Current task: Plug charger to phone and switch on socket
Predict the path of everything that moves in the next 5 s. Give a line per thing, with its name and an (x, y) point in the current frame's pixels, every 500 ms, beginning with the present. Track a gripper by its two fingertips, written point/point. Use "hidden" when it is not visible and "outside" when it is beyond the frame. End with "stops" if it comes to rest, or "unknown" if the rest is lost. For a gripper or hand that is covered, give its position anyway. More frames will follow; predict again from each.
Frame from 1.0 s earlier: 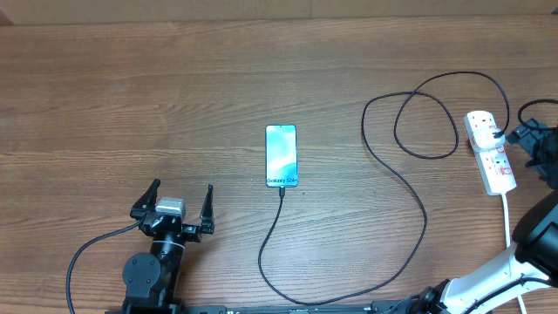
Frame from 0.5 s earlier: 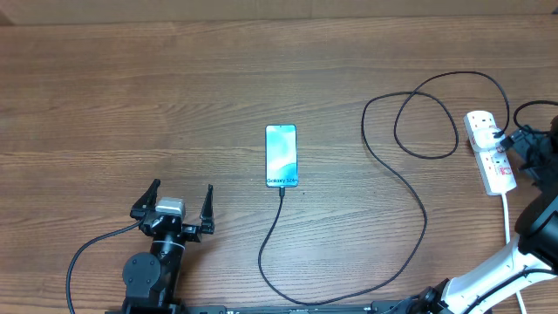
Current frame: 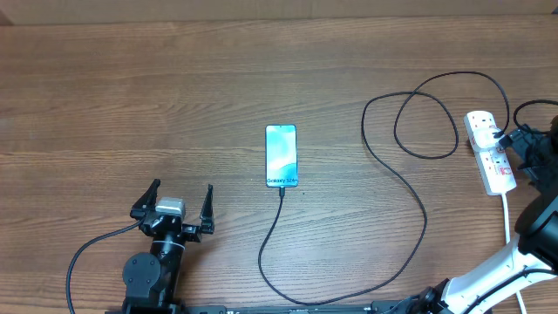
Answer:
robot's right gripper: (505, 151)/(534, 183) (510, 147)/(538, 178) (506, 152)/(534, 184) (503, 151)/(531, 183) (498, 153)/(525, 184) (492, 157)/(519, 189) (503, 152)/(531, 185) (493, 152)/(518, 181) (483, 140)/(513, 167) stops

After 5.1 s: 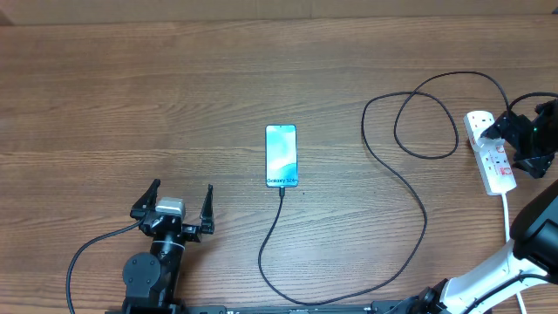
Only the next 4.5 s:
robot's right gripper: (484, 136)/(515, 163) (516, 110)/(553, 138) (510, 86)/(556, 110) (429, 81)/(479, 88) (409, 116)/(460, 118) (372, 174)/(411, 170) (366, 193)/(403, 186) (366, 200)/(403, 195) (368, 194)/(405, 185) (371, 188)/(412, 174)

